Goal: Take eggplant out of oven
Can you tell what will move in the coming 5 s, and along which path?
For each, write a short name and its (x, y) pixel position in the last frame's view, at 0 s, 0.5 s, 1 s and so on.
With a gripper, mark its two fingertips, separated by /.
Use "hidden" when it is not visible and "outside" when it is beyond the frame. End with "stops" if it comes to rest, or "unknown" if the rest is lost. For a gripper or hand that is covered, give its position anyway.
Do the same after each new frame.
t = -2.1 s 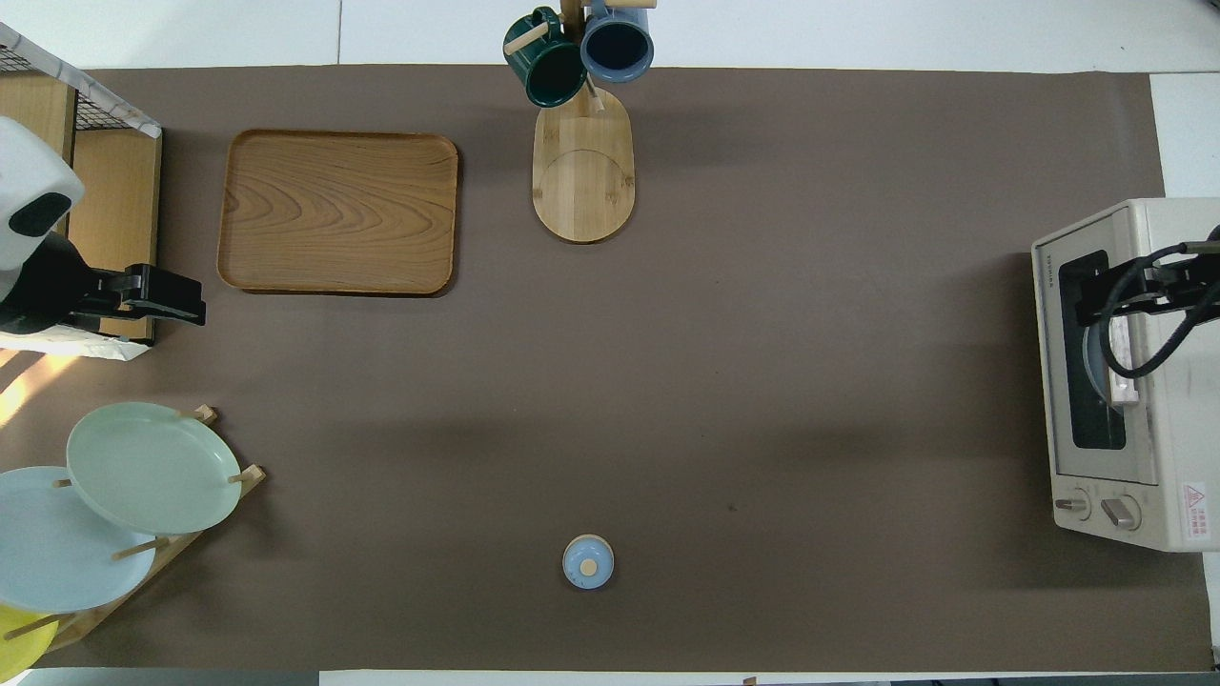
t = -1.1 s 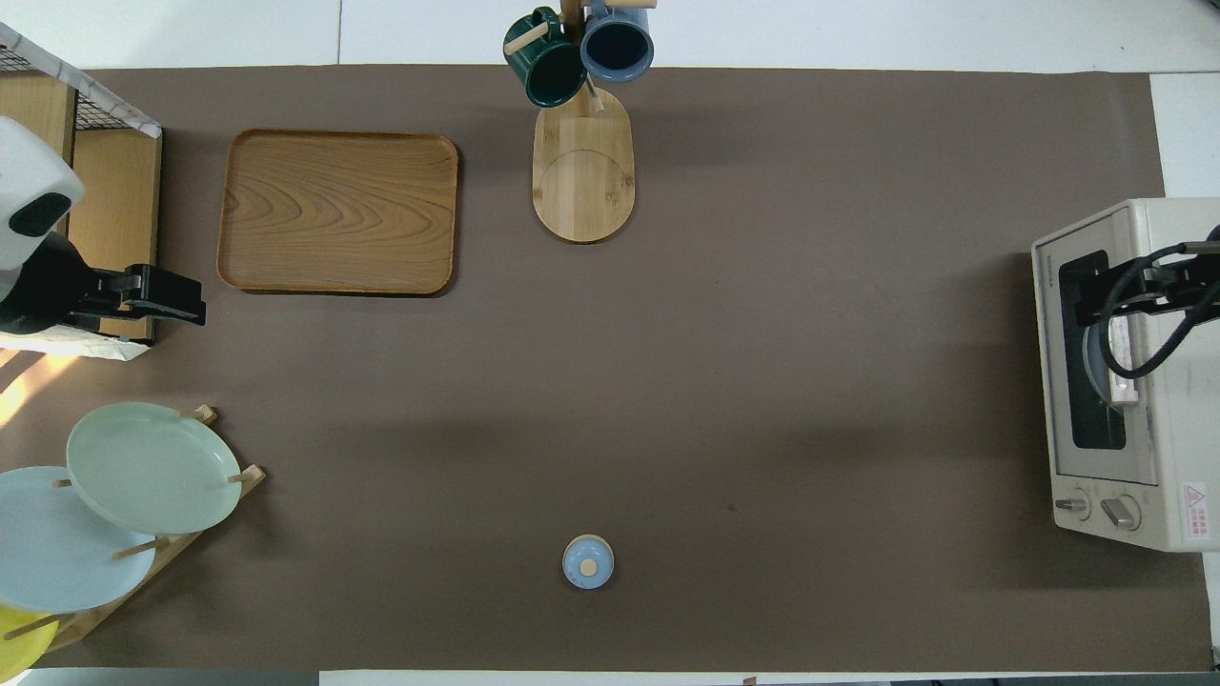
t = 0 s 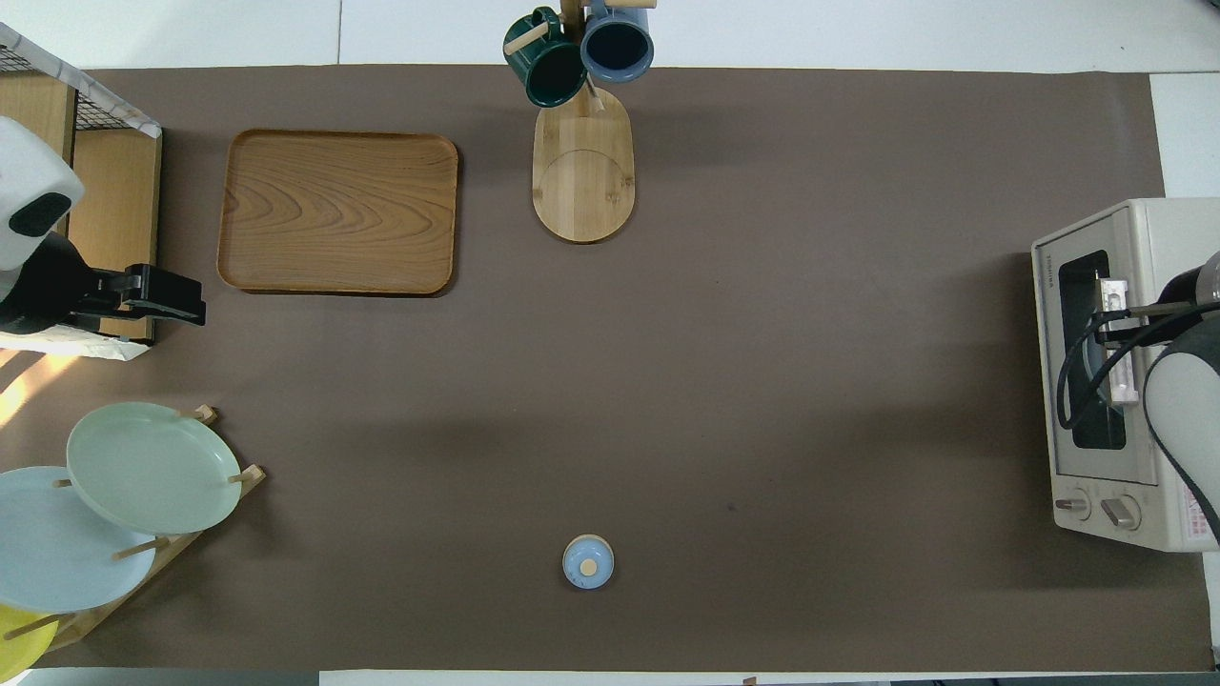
toaster oven door: (1094, 351) (1094, 351) (1092, 351) (1060, 352) (1003, 357) (995, 359) stops
light blue plate: (1098, 351) (1098, 351) (1098, 351) (1098, 351) hidden hidden (1098, 351) (1098, 351) (1096, 351) (1078, 350) (1071, 348)
robot's right gripper: (1114, 338)/(1113, 338) (1125, 350)/(1124, 350) (1126, 351)/(1126, 351) (1026, 354)/(1025, 354) (929, 354)/(929, 355) (923, 358)/(923, 358) (917, 369)/(916, 369) (892, 380)/(891, 380) (955, 358)/(912, 362) (1037, 356)/(986, 361) (1018, 363)/(988, 367)

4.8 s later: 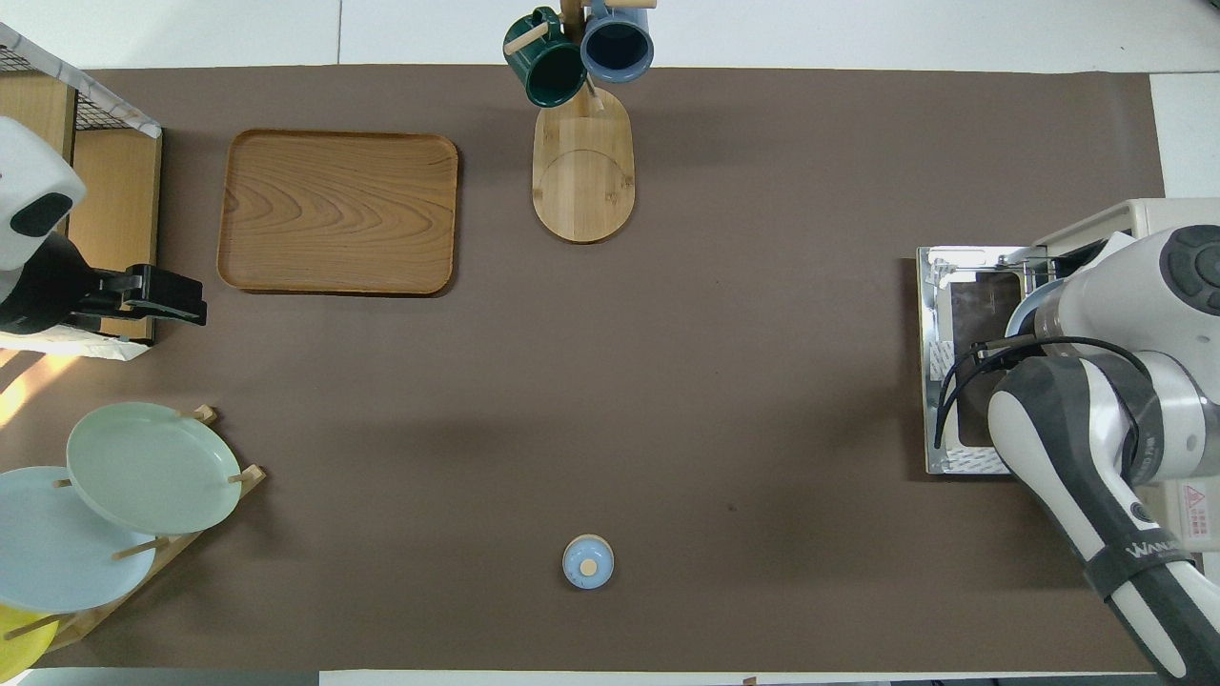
light blue plate: (1073, 349) (1066, 347) hidden (701, 387) (616, 403) (590, 404) stops
dark purple eggplant: hidden hidden hidden (724, 393) (642, 410) hidden hidden (610, 419) stops
robot's left gripper: (193, 311)/(93, 317) (193, 311)/(93, 317) (193, 311)/(93, 317) (191, 311)/(91, 317) (190, 306)/(91, 313) (190, 301)/(90, 307) (238, 303)/(141, 303) (455, 336)/(369, 326) (589, 366)/(517, 348) (616, 395)/(553, 368) (632, 411)/(571, 380)
robot's right gripper: (1023, 359)/(985, 365) (1001, 367)/(999, 367) (851, 365)/(849, 365) (640, 399)/(639, 400) (536, 417)/(534, 418) (526, 396)/(504, 397) (675, 356)/(667, 357) (861, 368)/(856, 368) (908, 369)/(908, 369) stops

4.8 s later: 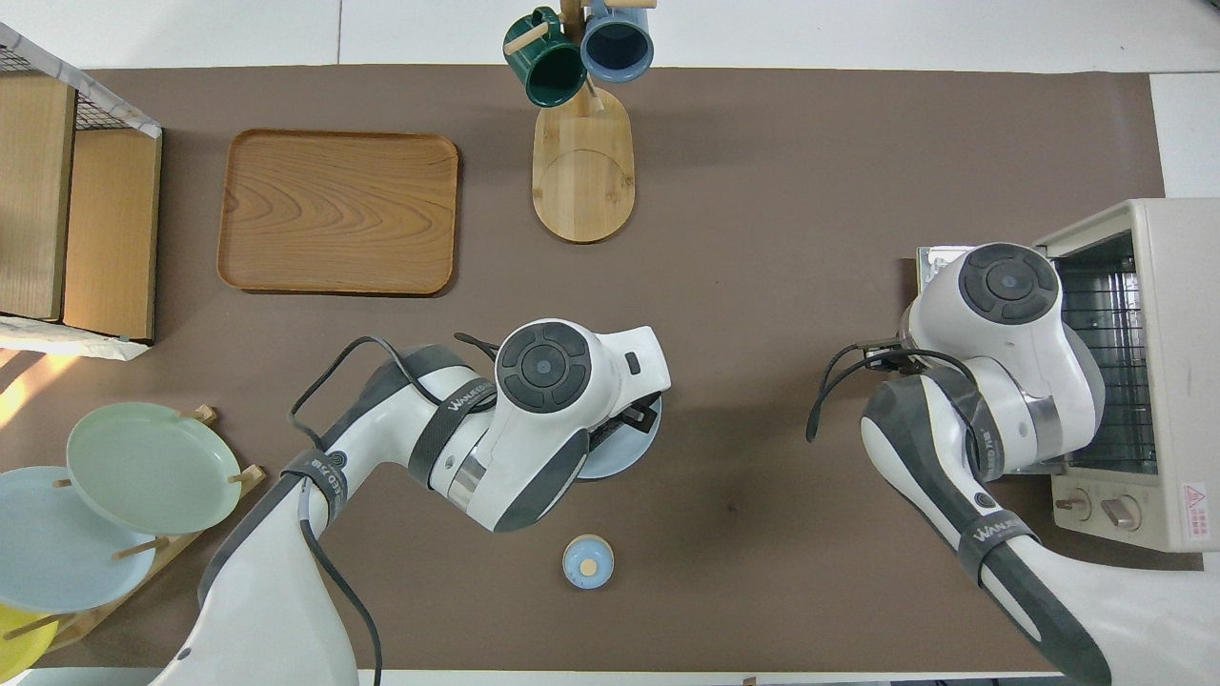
toaster oven door: (987, 360) (987, 360) (1005, 356) (1057, 352) (1094, 351) stops
dark purple eggplant: (610, 419) (610, 419) (610, 419) (610, 418) (586, 400) (529, 354) (426, 278) (360, 254) (341, 237) (345, 228) (345, 227)
robot's left gripper: (628, 407)/(567, 378) (640, 421)/(580, 389) (638, 422)/(585, 392) (623, 412)/(597, 398) (604, 393)/(580, 382) (521, 313)/(494, 307) (415, 260)/(387, 260) (345, 241)/(318, 244) (352, 227)/(327, 230) (353, 217)/(328, 220) (350, 215)/(318, 218)
robot's right gripper: (904, 365)/(903, 365) (911, 372)/(911, 372) (944, 363)/(943, 363) (1086, 347)/(1085, 348) (1136, 355)/(1097, 362) (1158, 366)/(1089, 375) (1178, 343)/(1077, 357) (1183, 310)/(1081, 325) (1188, 307)/(1084, 320) (1191, 302)/(1092, 304) (1188, 296)/(1087, 301)

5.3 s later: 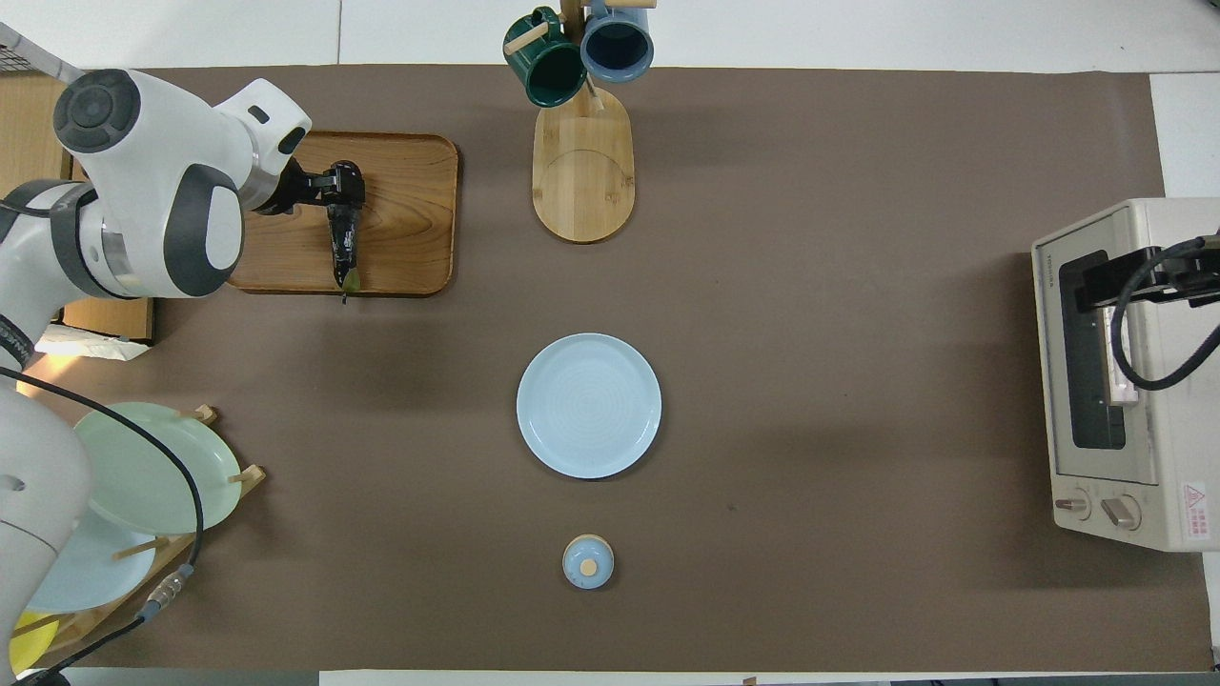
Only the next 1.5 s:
robot's left gripper: (352, 197)/(288, 203) (298, 181)/(222, 188) (219, 211)/(127, 220) (164, 303)/(59, 312)

